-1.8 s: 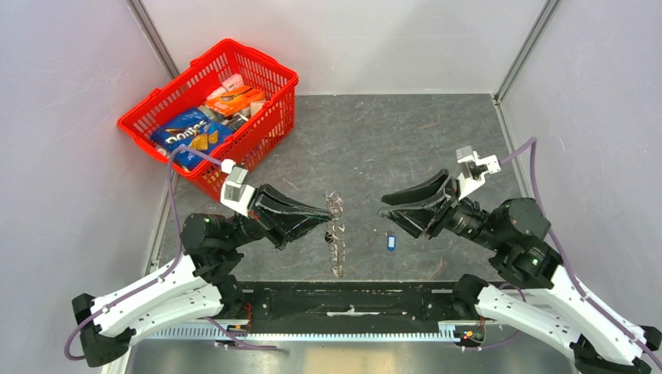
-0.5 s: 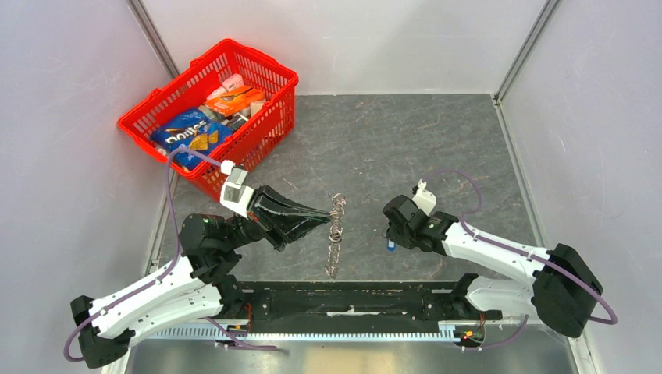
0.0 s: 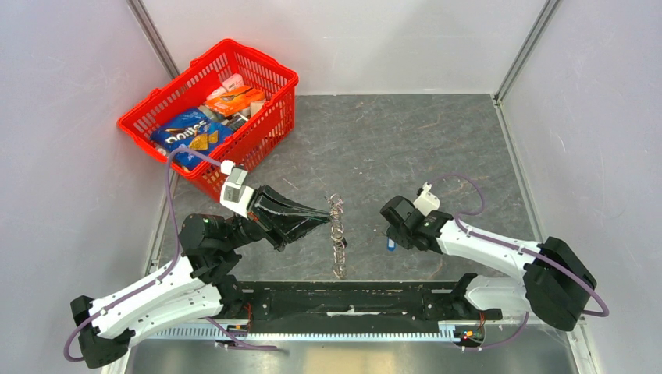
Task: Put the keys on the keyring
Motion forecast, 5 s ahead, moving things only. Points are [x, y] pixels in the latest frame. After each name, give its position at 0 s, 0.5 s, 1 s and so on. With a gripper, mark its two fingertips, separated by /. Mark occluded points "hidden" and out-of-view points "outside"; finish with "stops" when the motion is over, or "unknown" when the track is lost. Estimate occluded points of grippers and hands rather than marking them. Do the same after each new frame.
large metal keyring disc: [337, 236] [337, 236] [336, 235] [335, 236] [334, 236] [337, 232] [336, 231] [340, 226] stops
key with blue tag: [391, 241] [391, 241] [389, 241] [388, 224] [379, 201] [377, 202] [373, 213] [363, 218] [355, 216] [349, 215] [346, 216]
key with black tag: [343, 242] [337, 242] [330, 239] [332, 240] [334, 237] [337, 234] [331, 234] [332, 232] [332, 233] [332, 232] [337, 232]
robot's right gripper: [388, 230]/[397, 236] [392, 232]/[398, 236] [395, 234]/[396, 234] [394, 221]/[394, 221] [387, 191]/[387, 191] [379, 193]/[379, 193] [375, 199]/[375, 199] [364, 210]/[364, 210] [355, 204]/[355, 204] [342, 206]/[342, 206] [341, 206]/[341, 206]

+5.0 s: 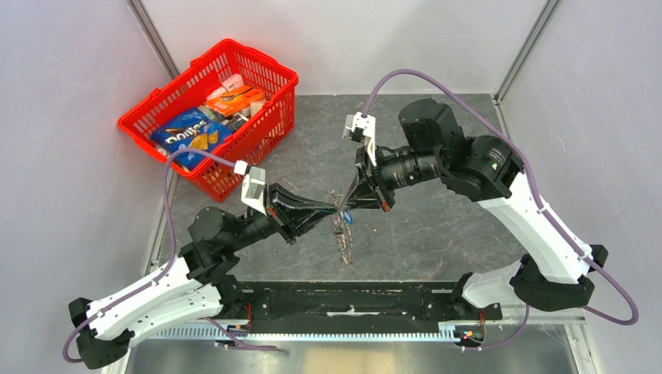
large metal keyring disc: [341, 226] [341, 226] [340, 224] [340, 223] [342, 224] [338, 234] [322, 264] [318, 273] stops
key with blue tag: [346, 216] [346, 217] [346, 215] [348, 213] [349, 211] [348, 224] [299, 271] [281, 285] stops
robot's left gripper: [335, 206]/[335, 206] [335, 207]/[335, 207] [336, 207]/[336, 207] [336, 207]/[336, 207] [336, 207]/[336, 207] [334, 206]/[334, 206] [330, 204]/[330, 204] [321, 206]/[321, 206] [302, 199]/[303, 200] stops
robot's right gripper: [341, 206]/[341, 206] [341, 205]/[341, 205] [339, 204]/[339, 204] [341, 202]/[341, 202] [344, 199]/[344, 199] [346, 205]/[346, 205] [352, 212]/[355, 202] [350, 237]/[354, 227] [327, 249]/[336, 243] [334, 251]/[351, 246] [323, 250]/[337, 247]

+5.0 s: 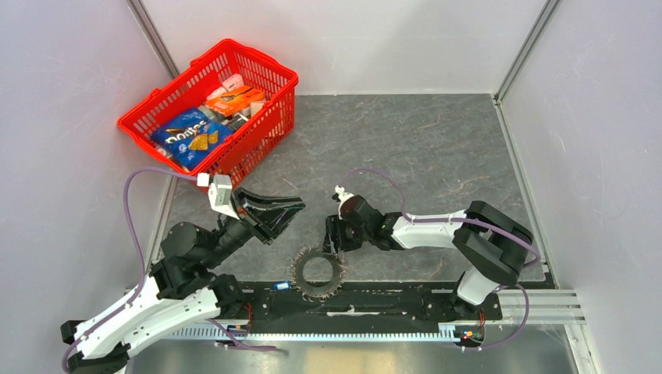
large metal keyring disc: [318, 273] [335, 256] [351, 239] [357, 236] [363, 235] [363, 235] [363, 235] [364, 233] [374, 226] [387, 218] [387, 218]
key with blue tag: [281, 285] [302, 270] [319, 249] [323, 242] [327, 237] [327, 237] hidden [327, 237] [341, 234] [360, 230] [359, 230]
key with black tag: [332, 240] [349, 225] [367, 213] [365, 208] [363, 205] hidden hidden [376, 205] [378, 197] [380, 188] [381, 189]
robot's left gripper: [302, 198]/[304, 201] [302, 199]/[305, 201] [305, 198]/[307, 201] [305, 198]/[307, 201] [305, 199]/[307, 203] [298, 202]/[300, 206] [293, 208]/[295, 211] [288, 212]/[291, 215] [291, 212]/[293, 215] stops
robot's right gripper: [323, 250]/[336, 247] [332, 250]/[332, 250] [372, 224]/[372, 224] [381, 219]/[390, 219] [348, 213]/[358, 210] [324, 240]/[337, 235] [310, 242]/[334, 240] [305, 242]/[329, 244] [339, 242]/[365, 245] [355, 238]/[381, 242] [349, 232]/[373, 240]

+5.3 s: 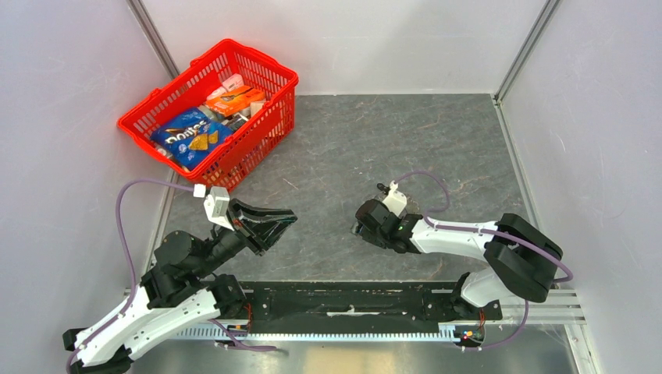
large metal keyring disc: [388, 217] [389, 216] [387, 214] [385, 212] [362, 217] [347, 230] [347, 236] [354, 231] [358, 239] [354, 248] [356, 241]
key with blue tag: [360, 229] [362, 228] [366, 225] [369, 222] [362, 214] [355, 214] [356, 216] [367, 219] [368, 222] [369, 225] [364, 222]
key with black tag: [383, 188] [383, 188] [383, 188] [384, 188] [350, 220] [332, 241] [347, 239] [361, 242] [357, 258] [346, 276] [354, 264]
robot's left gripper: [294, 211]/[296, 214] [294, 211]/[297, 215] [296, 211]/[299, 214] [295, 210]/[298, 214] [298, 211]/[300, 215] [308, 214]/[310, 219] [324, 221]/[326, 227] [335, 221]/[336, 228] [336, 218]/[337, 227] [341, 223]/[341, 235] [348, 224]/[347, 241]
robot's right gripper: [354, 227]/[371, 235] [366, 228]/[371, 232] [371, 229]/[371, 229] [373, 222]/[373, 222] [364, 206]/[364, 206] [351, 206]/[351, 206] [353, 213]/[353, 213] [356, 212]/[356, 212] [361, 220]/[361, 220] stops

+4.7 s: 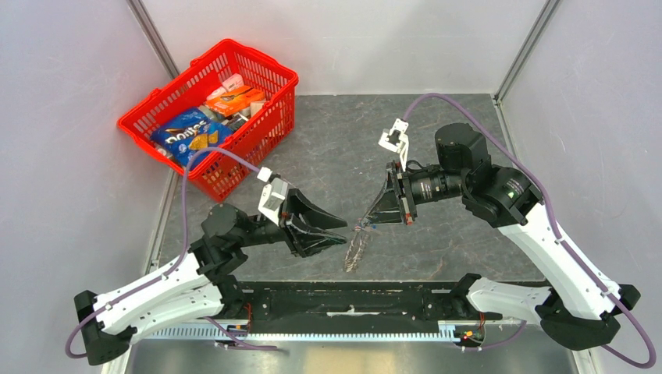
large metal keyring disc: [357, 246] [355, 238] [352, 237] [346, 246] [344, 241] [344, 240] [344, 241] [347, 245] [343, 253] stops
key with blue tag: [368, 224] [361, 220] [356, 218] [353, 221] [351, 221] [351, 221] [350, 219] [351, 222] [341, 239] stops
key with black tag: [350, 267] [357, 262] [355, 263] [341, 272] [340, 269] [337, 268] [336, 267] [336, 268] hidden hidden hidden
robot's left gripper: [346, 223]/[346, 238] [347, 224]/[347, 241] [347, 223]/[346, 241] [343, 218]/[342, 237] [345, 221]/[344, 232] [345, 228]/[345, 228] [345, 226]/[345, 226] [347, 230]/[347, 230] [344, 246]/[344, 246] [334, 251]/[334, 251] [338, 242]/[338, 242]
robot's right gripper: [362, 221]/[362, 221] [360, 218]/[360, 218] [355, 214]/[355, 214] [351, 219]/[351, 219] [347, 220]/[347, 220] [347, 220]/[347, 220] [344, 218]/[344, 218] [345, 221]/[345, 221] [337, 236]/[337, 236] [319, 239]/[319, 239] [332, 229]/[332, 229]

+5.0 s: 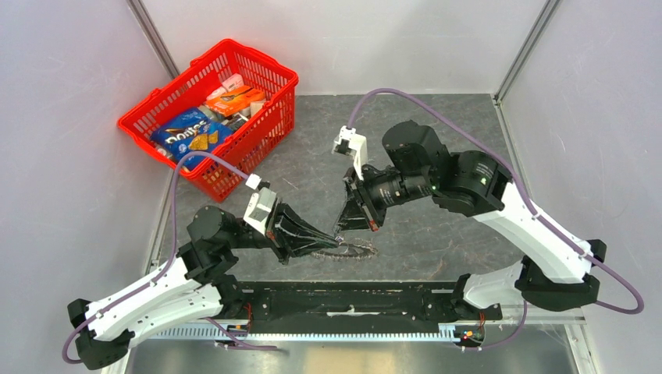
large metal keyring disc: [342, 249] [345, 254] [344, 267] [346, 262] [345, 261] [341, 259] [337, 259] [335, 263] [333, 267] stops
key with blue tag: [338, 236] [349, 237] [351, 237] [346, 238] [344, 240] [341, 241] [339, 243] [343, 248] [346, 252] [345, 254] [339, 254]
key with black tag: hidden [345, 273] [362, 293] [358, 291] [352, 288] [348, 284] [345, 284] [342, 290] [339, 295] stops
robot's left gripper: [337, 242]/[337, 242] [339, 243]/[339, 243] [340, 245]/[340, 245] [339, 247]/[339, 247] [338, 247]/[338, 247] [336, 243]/[336, 243] [335, 242]/[335, 242] [328, 247]/[328, 247] [328, 252]/[328, 252] [328, 256]/[328, 256] [325, 257]/[325, 257]
robot's right gripper: [334, 228]/[334, 228] [348, 228]/[348, 228] [347, 227]/[347, 227] [342, 230]/[342, 230] [340, 235]/[340, 235] [337, 236]/[337, 236] [335, 234]/[335, 234] [343, 234]/[343, 234] [345, 241]/[345, 241] [339, 244]/[339, 244] [331, 245]/[331, 245]

